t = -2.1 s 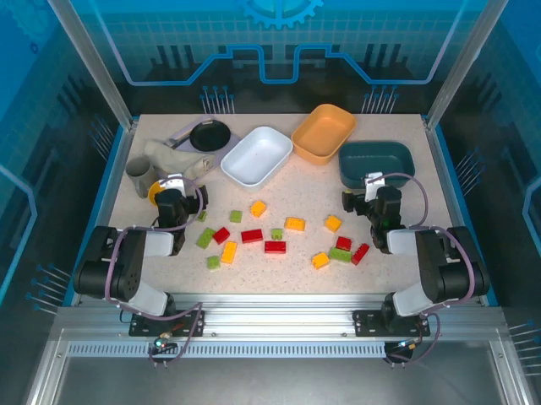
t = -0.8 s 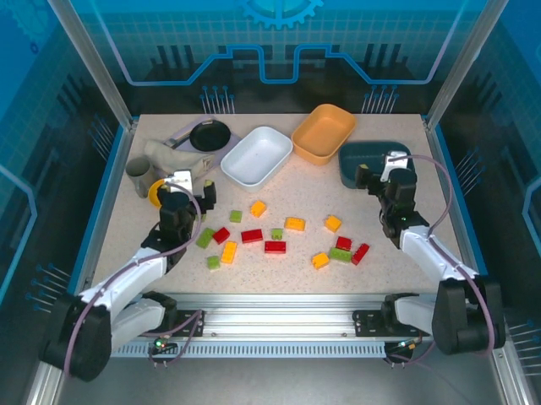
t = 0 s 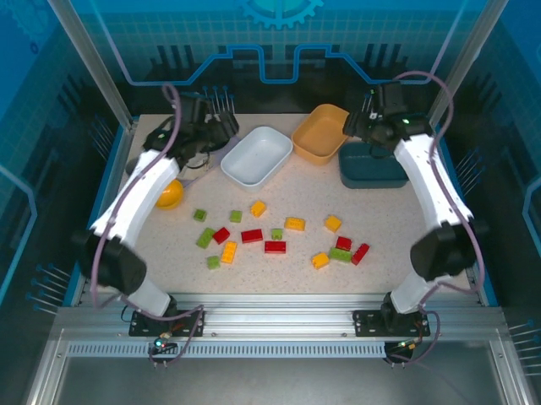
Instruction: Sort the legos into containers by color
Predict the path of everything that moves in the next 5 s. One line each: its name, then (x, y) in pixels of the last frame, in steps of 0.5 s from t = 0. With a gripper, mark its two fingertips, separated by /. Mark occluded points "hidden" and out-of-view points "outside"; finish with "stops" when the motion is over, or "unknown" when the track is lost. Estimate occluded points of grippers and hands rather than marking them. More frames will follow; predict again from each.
white container: (257, 158) (257, 158) (257, 158) (257, 158) (253, 159) (247, 175) stops
orange container: (324, 134) (324, 134) (325, 135) (331, 148) (314, 164) (303, 174) stops
dark teal container: (376, 165) (376, 165) (376, 165) (388, 173) (376, 179) (368, 182) (368, 183) (368, 183) (377, 181) (358, 183) (358, 183)
small yellow brick: (258, 208) (258, 208) (258, 208) (258, 208) (258, 208) (262, 212) (270, 221) stops
robot's left gripper: (204, 137)/(230, 124) (229, 168)/(250, 156) (232, 172)/(253, 160) (233, 173)/(254, 161) (239, 172)/(249, 167) (253, 190)/(261, 186) (259, 178)/(267, 174) (261, 169)/(269, 164) (250, 167)/(259, 163) (242, 188)/(251, 183) (256, 206)/(276, 200)
robot's right gripper: (352, 127)/(375, 136) (343, 138)/(362, 149) (337, 149)/(350, 157) (349, 165)/(354, 166) (337, 180)/(340, 180) (324, 185)/(332, 185) (344, 167)/(361, 173) (350, 159)/(361, 167) (353, 171)/(355, 172) (328, 179)/(340, 180) (356, 212)/(376, 219)

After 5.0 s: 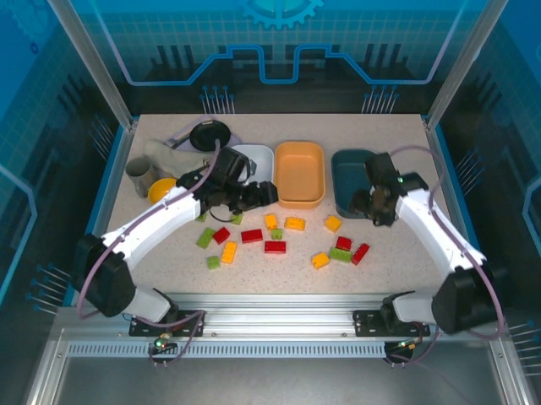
narrow red brick: (360, 253) (360, 253) (367, 251) (354, 191) (352, 191) (352, 191) (352, 191) hidden hidden hidden (352, 191)
small green brick: (200, 215) hidden hidden (200, 215) (200, 215) (201, 215) (202, 214) (226, 202) (265, 184) (299, 170) (313, 176)
robot's left gripper: (255, 206)/(275, 199) (273, 223)/(295, 222) (276, 224)/(297, 224) (238, 208)/(259, 200) (182, 226)/(200, 209) (189, 225)/(202, 207) (196, 220)/(202, 210) (209, 189)/(216, 182) (246, 170)/(254, 165) (292, 171)/(302, 167) (273, 181)/(292, 173)
robot's right gripper: (355, 210)/(376, 217) (358, 249)/(373, 259) (366, 247)/(369, 249) (353, 188)/(357, 189) (333, 174)/(352, 177) (277, 212)/(293, 207) (276, 212)/(291, 207) (295, 207)/(312, 205) (309, 210)/(326, 210) (320, 209)/(337, 212) (322, 213)/(340, 214)

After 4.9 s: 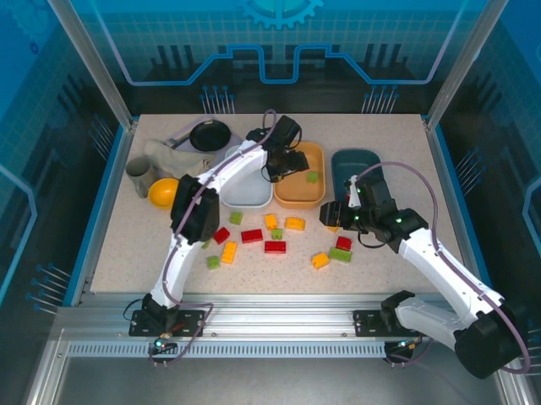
long yellow brick: (229, 251) (229, 251) (232, 240) (240, 210) (248, 181) (249, 179) (248, 183) stops
short red brick: (343, 244) hidden hidden hidden (343, 244) (343, 244) (343, 244) (346, 236) (352, 218) (358, 203) (358, 203)
robot's left gripper: (283, 177)/(302, 170) (225, 238)/(247, 233) (219, 250)/(239, 251) (224, 251)/(233, 251) (243, 179)/(252, 178) (239, 183)/(257, 180) (246, 189)/(269, 183) (249, 225)/(271, 218) (257, 214)/(279, 206) (247, 218)/(269, 210) (218, 221)/(238, 211)
robot's right gripper: (323, 213)/(341, 215) (293, 233)/(309, 224) (284, 247)/(298, 234) (287, 241)/(302, 229) (314, 193)/(334, 192) (337, 206)/(358, 210) (338, 238)/(359, 241) (340, 239)/(350, 241) (359, 192)/(369, 195) (350, 193)/(369, 195) (334, 172)/(353, 171)

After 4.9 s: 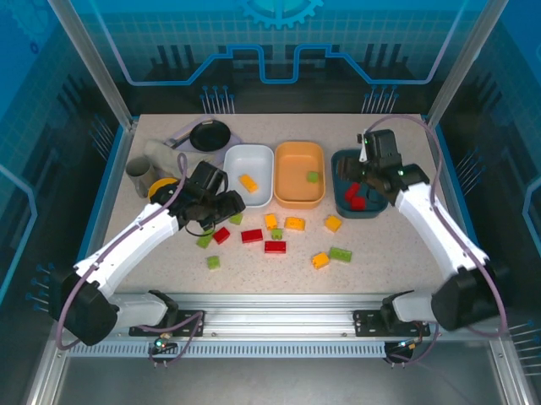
small yellow brick: (270, 221) (270, 221) (270, 221) (270, 221) hidden hidden (255, 173) stops
long green brick: (340, 254) (340, 254) (340, 254) (340, 254) (340, 254) (340, 254) (340, 254) (340, 254) (340, 254) (338, 247) (304, 197)
robot's left gripper: (219, 218)/(239, 208) (242, 232)/(263, 225) (260, 223)/(277, 218) (263, 225)/(272, 223) (245, 181)/(254, 177) (249, 173)/(259, 169) (243, 172)/(262, 164) (253, 207)/(275, 200) (255, 213)/(276, 206) (258, 211)/(278, 204) (239, 195)/(261, 186)
robot's right gripper: (344, 167)/(363, 169) (310, 230)/(327, 225) (315, 230)/(332, 225) (316, 231)/(334, 226) (312, 225)/(330, 221) (329, 226)/(349, 229) (335, 245)/(359, 254) (330, 249)/(356, 256) (329, 252)/(351, 258) (328, 245)/(347, 248) (291, 190)/(309, 192)

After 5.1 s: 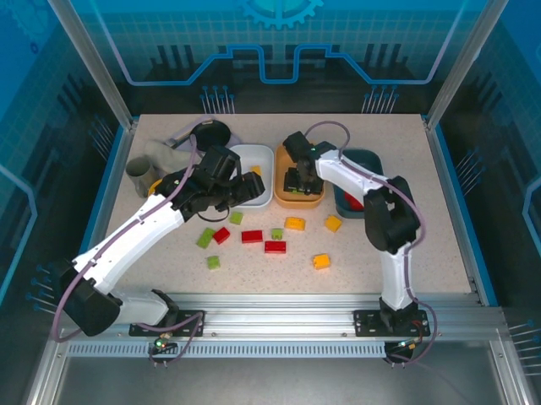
long red brick: (275, 246) (275, 246) (275, 246) hidden (274, 248) (303, 223) (351, 181) (349, 173) hidden (349, 173) (349, 173)
robot's left gripper: (236, 197)/(258, 188) (226, 216)/(248, 207) (226, 222)/(246, 214) (205, 236)/(226, 226) (203, 238)/(223, 227) (211, 234)/(231, 223) (258, 207)/(274, 196) (258, 205)/(276, 194) (276, 222)/(289, 213) (285, 235)/(298, 219) (288, 232)/(297, 215)
robot's right gripper: (292, 189)/(308, 191) (288, 176)/(310, 179) (289, 220)/(308, 211) (276, 265)/(293, 245) (270, 253)/(280, 240) (275, 247)/(281, 240) (352, 175)/(361, 175) (346, 169)/(362, 174) (333, 180)/(352, 181) (339, 212)/(358, 211) (340, 220)/(358, 219)

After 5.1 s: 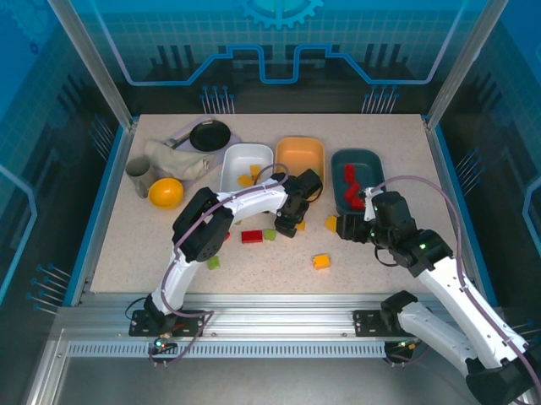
rounded yellow brick: (294, 224) (274, 211) (255, 198) (243, 194) (247, 196) stops
small green brick: (270, 235) (270, 235) (270, 235) (270, 235) (270, 235) hidden hidden hidden (296, 171) stops
robot's left gripper: (289, 232)/(297, 216) (291, 231)/(295, 224) (264, 201)/(271, 195) (237, 195)/(244, 191) (232, 189)/(251, 178) (198, 224)/(218, 208) (193, 234)/(211, 217) (213, 227)/(231, 212) (224, 228)/(244, 215) (238, 229)/(259, 221) (306, 250)/(326, 261)
robot's right gripper: (340, 221)/(359, 221) (340, 223)/(358, 222) (324, 223)/(340, 219) (299, 216)/(315, 211) (272, 240)/(288, 227) (261, 241)/(273, 226) (268, 238)/(272, 233) (289, 188)/(294, 186) (287, 167)/(301, 166) (304, 169)/(321, 167) (347, 221)/(369, 222)

